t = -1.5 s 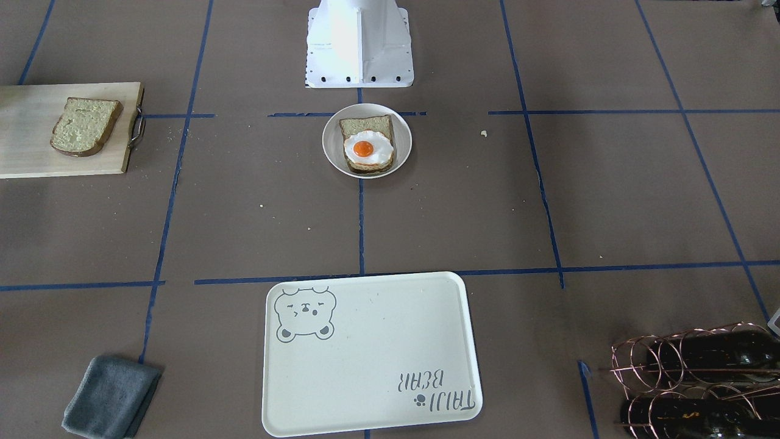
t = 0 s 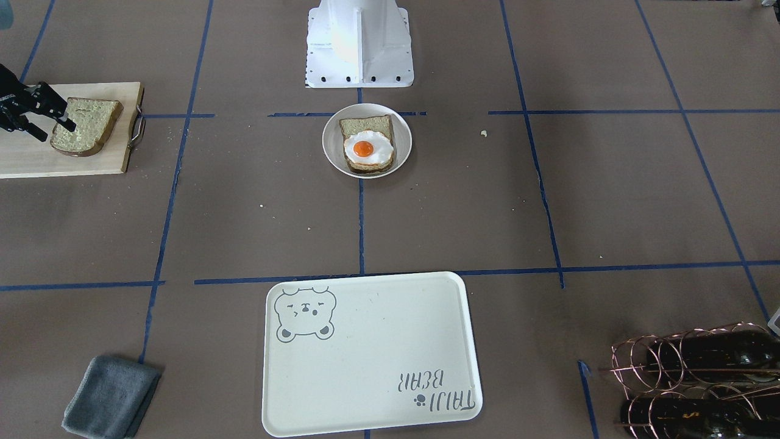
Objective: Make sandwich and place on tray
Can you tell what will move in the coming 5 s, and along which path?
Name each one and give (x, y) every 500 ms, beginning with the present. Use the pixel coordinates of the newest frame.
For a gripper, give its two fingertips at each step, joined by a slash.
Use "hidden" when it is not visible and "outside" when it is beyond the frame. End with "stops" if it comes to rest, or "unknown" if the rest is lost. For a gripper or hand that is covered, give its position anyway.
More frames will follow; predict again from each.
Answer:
plain bread slice: (85, 126) (85, 126) (85, 126) (85, 126) (92, 124) (100, 123) (133, 124) (204, 128) (274, 132) (331, 135) (358, 133)
robot's right gripper: (75, 131)/(49, 141) (65, 129)/(43, 136) (67, 131)/(48, 136) (71, 132)/(55, 137) (65, 134)/(63, 135) (71, 127)/(69, 128) (89, 129)/(88, 130) (135, 142)/(134, 144) (226, 146)/(225, 147) (324, 137)/(323, 139) (348, 135)/(346, 136)

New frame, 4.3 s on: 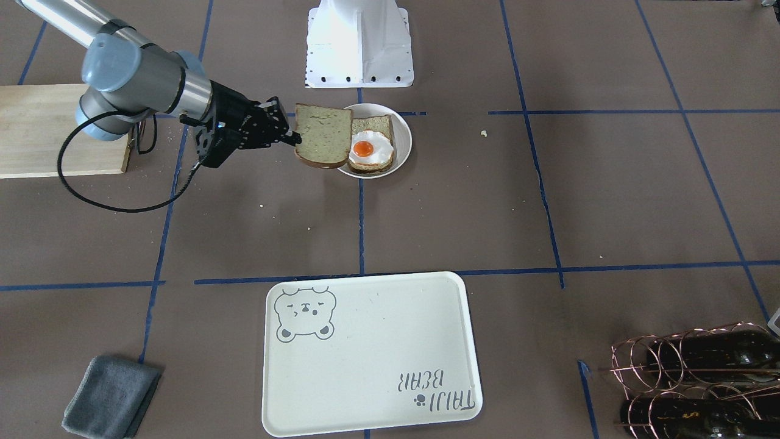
plain bread slice: (323, 135) (350, 133) (368, 132) stops
robot's left gripper: outside outside outside outside outside outside outside outside/(740, 172) (639, 183)/(589, 154) (529, 164)/(483, 144) (465, 156)/(422, 146)
robot's right gripper: (300, 141)/(299, 143) (347, 132)/(345, 133) (347, 139)/(346, 140) (347, 143)/(337, 150) (339, 150)/(305, 165) (297, 180)/(255, 190) (189, 199)/(138, 213) (19, 186)/outside outside outside outside

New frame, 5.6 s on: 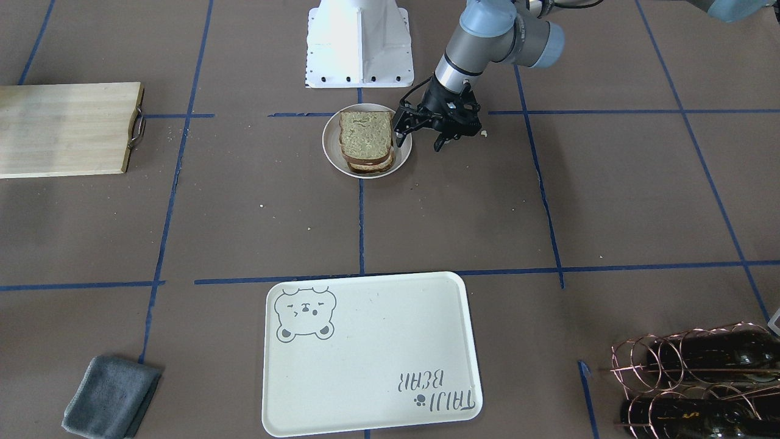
plain bread slice: (366, 137) (366, 137) (366, 137) (366, 137) (367, 142) (368, 154) (363, 218) (357, 285) (356, 332) (356, 342) (357, 348)
round white plate: (367, 140) (367, 140) (367, 140) (367, 141) (368, 146) (373, 158) (371, 221) (368, 287) (369, 334) (370, 344) (371, 348)
bread slice with egg topping: (368, 144) (368, 144) (368, 144) (369, 144) (371, 150) (375, 163) (373, 224) (371, 288) (370, 337) (371, 346) (371, 350)
fried egg: (368, 148) (368, 148) (368, 148) (369, 148) (371, 154) (375, 169) (373, 234) (371, 301) (372, 349) (372, 358) (373, 361)
robot's left gripper: (430, 153)/(395, 147) (421, 151)/(399, 148) (410, 148)/(402, 147) (406, 148)/(404, 147) (402, 144)/(400, 143) (415, 161)/(414, 160) (438, 216)/(436, 216) (420, 286)/(418, 286) (417, 338)/(415, 338) (421, 356)/(413, 356) (442, 341)/(396, 334)

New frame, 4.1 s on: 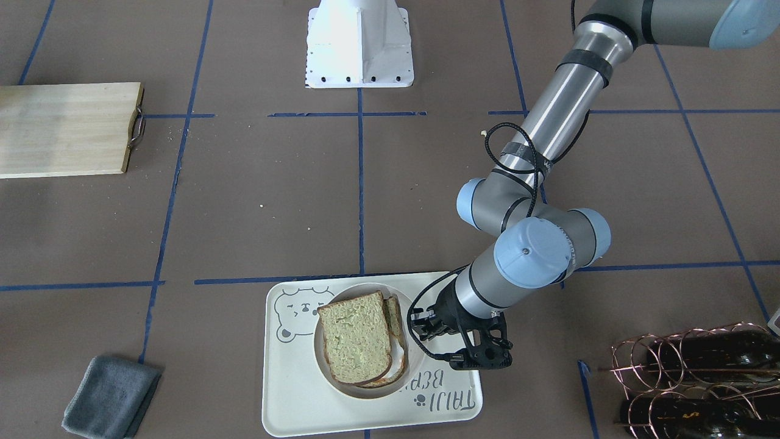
robot's left gripper: (418, 342)/(416, 342) (424, 357)/(409, 356) (446, 335)/(399, 326) (521, 261)/(472, 245) (680, 198)/(623, 178) outside/(779, 145) outside outside stops

